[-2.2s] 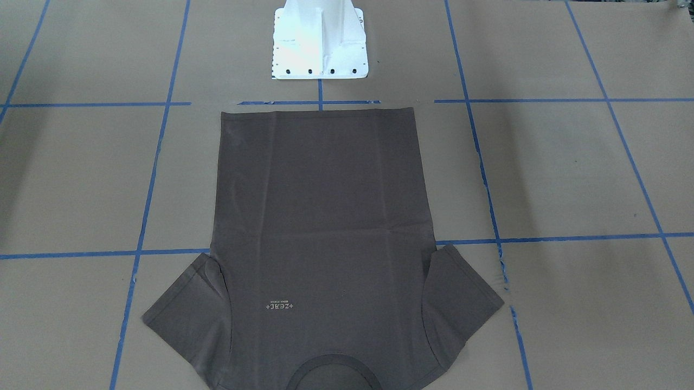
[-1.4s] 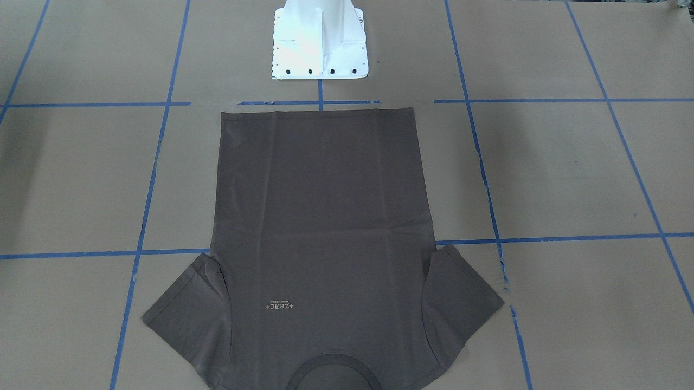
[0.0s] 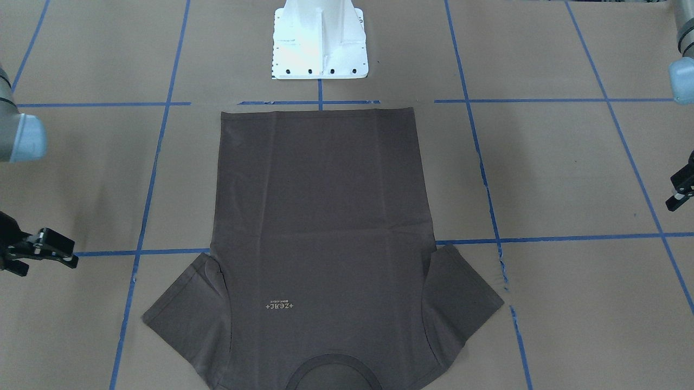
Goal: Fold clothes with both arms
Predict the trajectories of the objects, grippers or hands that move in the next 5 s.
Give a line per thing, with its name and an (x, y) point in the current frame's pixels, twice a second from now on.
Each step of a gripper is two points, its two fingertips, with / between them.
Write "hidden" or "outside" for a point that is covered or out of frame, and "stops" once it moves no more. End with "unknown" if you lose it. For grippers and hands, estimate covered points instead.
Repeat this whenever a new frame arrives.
robot's right gripper: (73, 263)/(27, 271) (141, 298)/(98, 300) (161, 312)/(118, 314) (164, 312)/(125, 313) (163, 313)/(131, 314) (160, 313)/(134, 313) (153, 313)/(144, 314) (157, 315)/(156, 315) (204, 310)/(203, 310) (267, 296)/(266, 296) (282, 288)/(277, 290)

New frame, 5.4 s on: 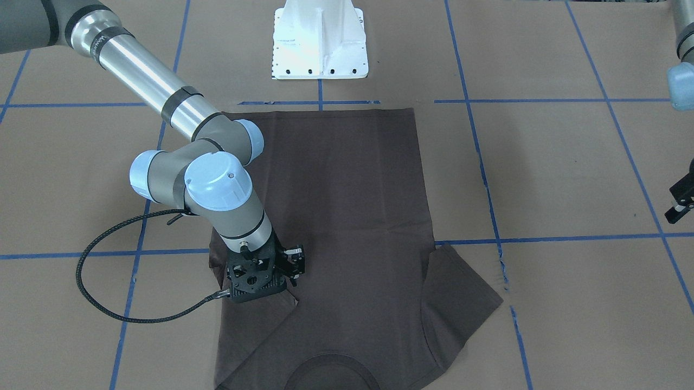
robot's left gripper: outside/(669, 223) (644, 268)/(597, 263) (553, 282)/(513, 284) (515, 292)/(478, 295) (512, 295)/(475, 298) (512, 296)/(477, 300) (507, 299)/(478, 302) (495, 303)/(485, 304) (482, 307)/(481, 307) (438, 310)/(437, 310) (384, 294)/(383, 294)
robot's right gripper: (293, 283)/(266, 290) (271, 261)/(227, 263) (221, 232)/(176, 240) (211, 226)/(165, 233) stops

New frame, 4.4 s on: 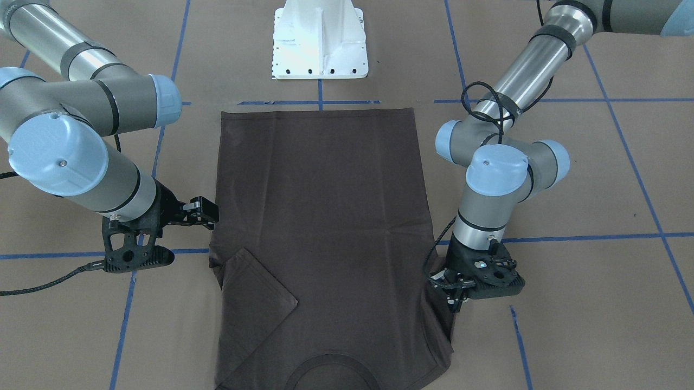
robot's left gripper: (450, 310)/(449, 310) (390, 296)/(389, 296) (372, 291)/(371, 291) (376, 279)/(344, 282) (407, 234)/(368, 234) (433, 197)/(393, 193) (433, 189)/(392, 184) stops
robot's right gripper: (210, 225)/(164, 233) (209, 225)/(162, 232) (208, 225)/(161, 232) (206, 212)/(161, 220) (227, 173)/(187, 175) (235, 144)/(205, 143) (235, 121)/(203, 120) (236, 117)/(205, 115) (236, 117)/(209, 115) (233, 118)/(215, 117) (230, 118)/(226, 118)

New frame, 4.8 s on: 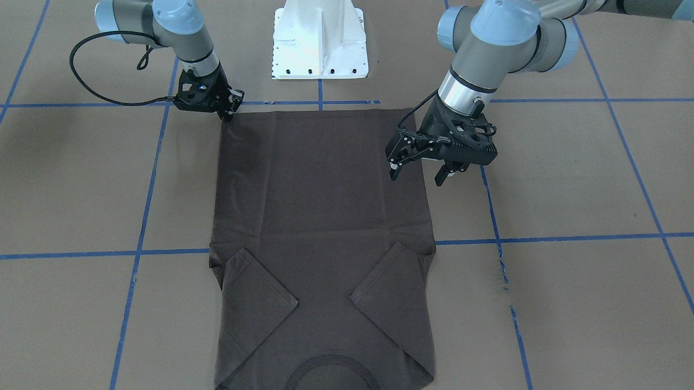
dark brown T-shirt: (322, 257) (322, 257) (322, 257) (322, 257) (322, 257) (322, 257) (322, 257) (324, 255) (326, 252) (329, 245) (330, 224)
robot's left gripper: (435, 185)/(393, 179) (434, 184)/(393, 178) (449, 152)/(412, 151) (418, 108)/(391, 115) (415, 101)/(390, 110) (420, 106)/(397, 115) (421, 108)/(398, 117) (420, 110)/(400, 119) (415, 112)/(403, 117) (409, 113)/(408, 114) (407, 93)/(406, 93)
robot's right gripper: (232, 118)/(223, 118) (230, 116)/(229, 116) (232, 113)/(232, 113) (233, 111)/(233, 111) (235, 109)/(234, 109) (235, 109)/(234, 109) (236, 109)/(236, 109) (239, 109)/(238, 109) (242, 108)/(242, 108) (242, 108)/(241, 108) (234, 98)/(233, 98)

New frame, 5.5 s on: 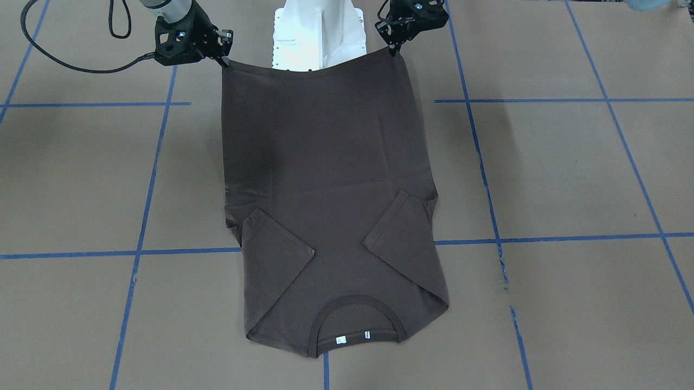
dark brown T-shirt: (331, 204) (331, 200) (333, 203) (335, 221) (337, 238) (338, 246) stops
robot's left gripper: (394, 55)/(392, 55) (396, 40)/(394, 40) (422, 84)/(420, 84) (450, 165)/(449, 165) (465, 234)/(464, 234) (460, 253)/(459, 253) (459, 258)/(457, 258) (452, 259)/(450, 260) (470, 261)/(444, 266) (475, 256)/(434, 263) (469, 253)/(428, 260)
robot's right gripper: (227, 63)/(226, 63) (226, 55)/(225, 55) (210, 120)/(209, 120) (215, 191)/(214, 191) (230, 257)/(229, 257) (229, 296)/(228, 295) (226, 303)/(225, 303) (236, 296)/(235, 296) (247, 292)/(228, 289) (256, 254)/(218, 249) (250, 209)/(215, 206)

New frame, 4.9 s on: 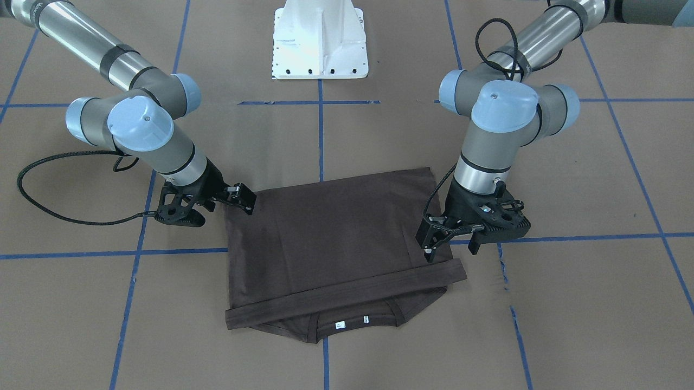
dark brown T-shirt: (337, 250) (337, 250) (337, 250) (337, 250) (316, 229) (286, 199) (256, 169) (246, 159) stops
robot's left gripper: (470, 254)/(429, 260) (468, 252)/(427, 259) (469, 251)/(428, 256) (471, 250)/(431, 256) (471, 250)/(430, 256) (467, 249)/(426, 254) (453, 238)/(413, 243) (398, 176)/(366, 182) (367, 134)/(344, 143) (360, 132)/(342, 140) (353, 137)/(349, 139)
robot's right gripper: (250, 212)/(215, 209) (249, 202)/(217, 199) (238, 209)/(215, 207) (239, 208)/(222, 206) (232, 204)/(231, 204) (202, 136)/(201, 136) (185, 69)/(183, 69) (203, 69)/(180, 75) (203, 85)/(168, 93) (201, 91)/(166, 99) (200, 91)/(165, 99)

